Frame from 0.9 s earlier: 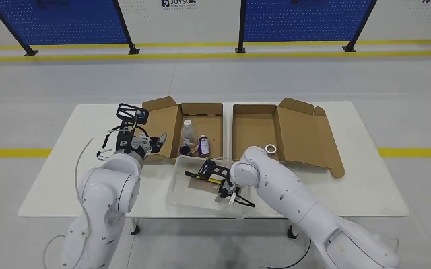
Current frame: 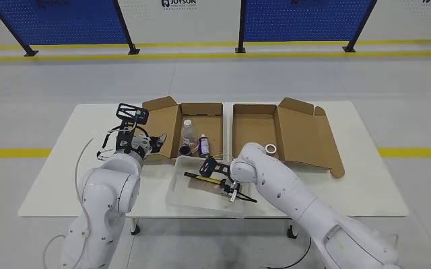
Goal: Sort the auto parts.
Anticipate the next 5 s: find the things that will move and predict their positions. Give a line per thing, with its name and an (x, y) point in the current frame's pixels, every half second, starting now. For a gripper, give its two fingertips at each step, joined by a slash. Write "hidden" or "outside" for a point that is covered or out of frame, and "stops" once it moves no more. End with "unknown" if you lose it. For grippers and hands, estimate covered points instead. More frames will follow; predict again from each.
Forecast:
hammer with yellow and black handle: (207, 180) (207, 180) (206, 180) (207, 180) (207, 179) (203, 175) (204, 162) (213, 148) (227, 135) (251, 118) (263, 117)
robot's right gripper: (223, 192)/(233, 174) (222, 190)/(228, 178) (219, 190)/(227, 176) (222, 192)/(229, 179) (226, 188)/(230, 180) (219, 184)/(223, 176) (218, 178)/(224, 170) (225, 166)/(232, 160) (228, 164)/(235, 159) (259, 133)/(269, 132) (264, 136)/(272, 136)

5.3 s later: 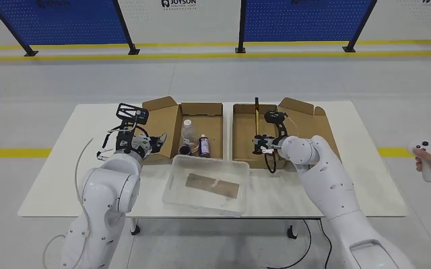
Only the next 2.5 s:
hammer with yellow and black handle: (257, 125) (257, 133) (256, 141) stops
robot's right gripper: (256, 140)/(264, 141) (248, 140)/(272, 144) (254, 126)/(282, 121) (278, 140)/(312, 134) stops

